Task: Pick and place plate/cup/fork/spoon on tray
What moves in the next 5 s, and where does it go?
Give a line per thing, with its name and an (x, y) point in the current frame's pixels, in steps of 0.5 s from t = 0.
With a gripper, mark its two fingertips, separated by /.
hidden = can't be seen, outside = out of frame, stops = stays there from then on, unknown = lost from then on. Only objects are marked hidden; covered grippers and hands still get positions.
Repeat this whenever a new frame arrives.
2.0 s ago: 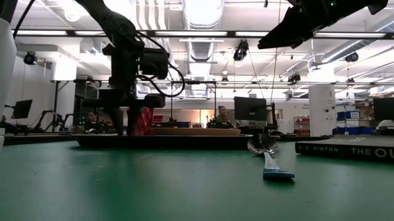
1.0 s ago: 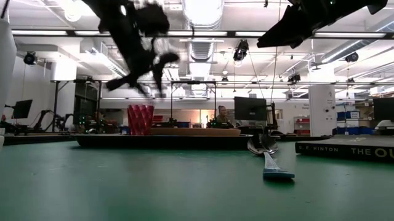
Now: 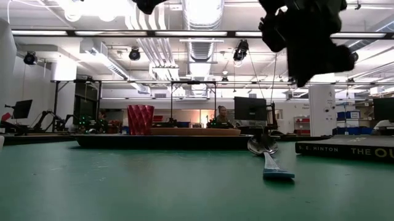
metal spoon with blue handle: (269, 158) (269, 158) (269, 158) (270, 141) (270, 124) (269, 112) (259, 114) (248, 116) (247, 126) (248, 134) hidden
robot's right gripper: (294, 69)/(300, 77) (293, 88)/(309, 95) (267, 138)/(295, 142) (272, 164)/(290, 164) (275, 164)/(276, 164) (259, 96)/(260, 96) (238, 85)/(239, 85) (245, 108)/(245, 108) (250, 130)/(250, 130) (250, 137)/(250, 137) (250, 139)/(251, 139)

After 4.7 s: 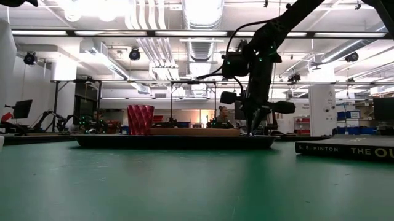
robot's right gripper: (249, 137)/(249, 137) (249, 140)/(249, 140) (250, 145)/(250, 145) (245, 140)/(251, 141) (241, 106)/(245, 108) (257, 48)/(257, 49) (285, 26)/(285, 26) (316, 7)/(316, 7) (332, 22)/(332, 22) (338, 21)/(338, 21) (338, 24)/(338, 24)

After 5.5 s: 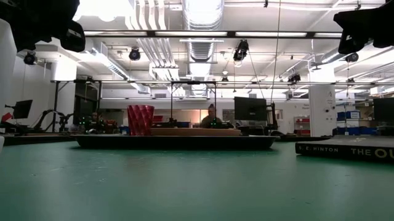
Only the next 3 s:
robot's left gripper: (75, 4)/(74, 3) (75, 4)/(74, 3) (75, 4)/(74, 3) (76, 6)/(76, 6) (79, 12)/(79, 12) (82, 19)/(82, 19) (85, 26)/(84, 26)

